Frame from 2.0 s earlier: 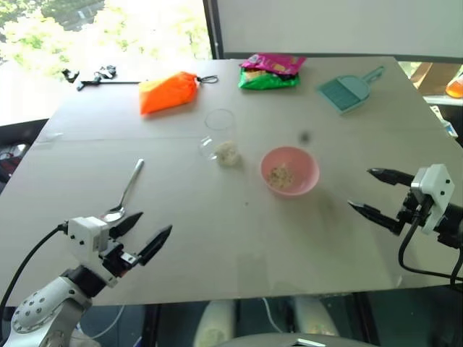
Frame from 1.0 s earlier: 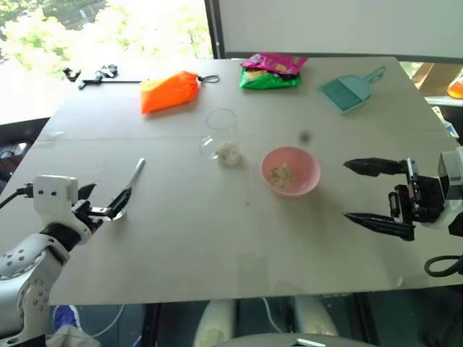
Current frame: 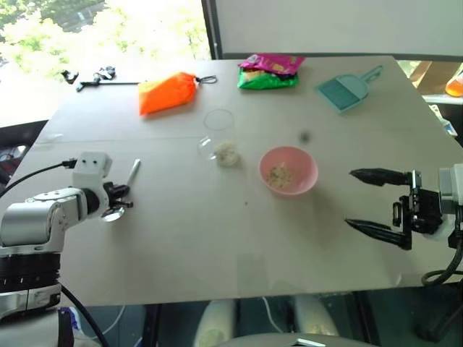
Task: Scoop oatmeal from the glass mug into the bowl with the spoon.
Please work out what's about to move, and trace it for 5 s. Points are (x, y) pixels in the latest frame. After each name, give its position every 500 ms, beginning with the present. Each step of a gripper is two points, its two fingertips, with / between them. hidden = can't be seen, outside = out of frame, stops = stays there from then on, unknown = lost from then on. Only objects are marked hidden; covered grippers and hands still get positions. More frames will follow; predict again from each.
metal spoon: (123, 192) (174, 168) (238, 137) (273, 126) (276, 126) (290, 118) (314, 103) (325, 99) (326, 106) (315, 108) (291, 110)
glass mug: (221, 138) (221, 138) (221, 138) hidden hidden (221, 138) (221, 138) (221, 138) (220, 140) (224, 140) (235, 130)
left gripper: (126, 187)/(130, 189) (175, 164)/(179, 166) (237, 135)/(240, 138) (272, 124)/(275, 129) (268, 119)/(274, 128) (247, 119)/(258, 131) (203, 145)/(222, 149) (187, 151)/(209, 153) (187, 144)/(201, 144) (197, 132)/(200, 133) (209, 115)/(213, 116)
right gripper: (349, 173)/(344, 220) (333, 149)/(320, 179) (310, 118)/(291, 129) (291, 108)/(273, 110) (287, 104)/(283, 107) (304, 94)/(301, 96) (335, 77)/(332, 80) (348, 73)/(345, 76) (346, 82)/(344, 85) (333, 86)/(330, 89) (302, 89)/(299, 93)

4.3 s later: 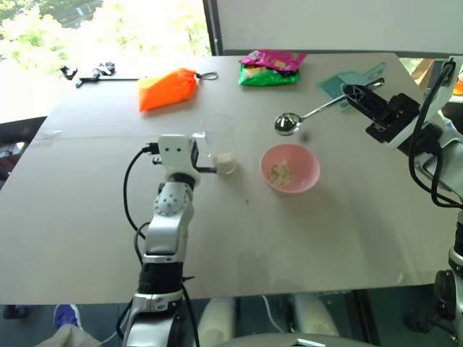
metal spoon: (325, 108) (301, 109) (276, 111) (255, 115) (266, 101) (276, 89) (279, 90) (280, 93) (282, 97) (285, 101) (294, 98)
glass mug: (219, 144) (231, 134) (242, 124) (249, 118) (247, 121) (248, 120) (248, 123) (248, 125) (247, 128) (245, 132) (244, 135)
left gripper: (192, 139)/(195, 140) (204, 121)/(208, 123) (217, 104)/(221, 106) (226, 93)/(230, 96) (223, 96)/(228, 100) (222, 97)/(226, 101) (222, 102)/(226, 105) (223, 105)/(227, 108) (222, 107)/(227, 111) (221, 112)/(226, 115) (220, 115)/(224, 119)
right gripper: (345, 85)/(342, 87) (314, 88)/(311, 91) (284, 91)/(280, 95) (257, 96)/(253, 100) (269, 81)/(266, 84) (286, 64)/(282, 67) (291, 63)/(287, 66) (291, 68)/(288, 71) (294, 72)/(291, 76) (300, 76)/(297, 80) (313, 74)/(310, 78)

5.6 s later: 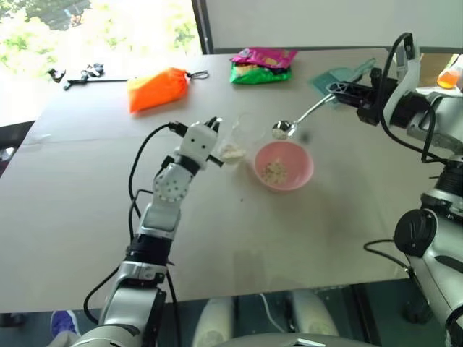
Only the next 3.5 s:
metal spoon: (313, 108) (305, 142) (309, 70) (265, 99) (245, 121) (203, 126) (221, 142) (224, 143)
glass mug: (239, 137) (233, 134) (234, 132) (238, 120) (234, 121) (203, 135) (216, 147) (218, 147)
left gripper: (216, 117)/(220, 120) (208, 114)/(212, 117) (209, 111)/(213, 115) (211, 98)/(215, 102) (207, 108)/(211, 109) (175, 130)/(179, 131) (181, 134)/(198, 139) (169, 143)/(200, 146)
right gripper: (330, 84)/(327, 88) (311, 121)/(307, 125) (325, 43)/(321, 46) (277, 76)/(273, 80) (271, 82)/(243, 96) (349, 148)/(323, 167) (372, 155)/(343, 173) (364, 154)/(336, 174)

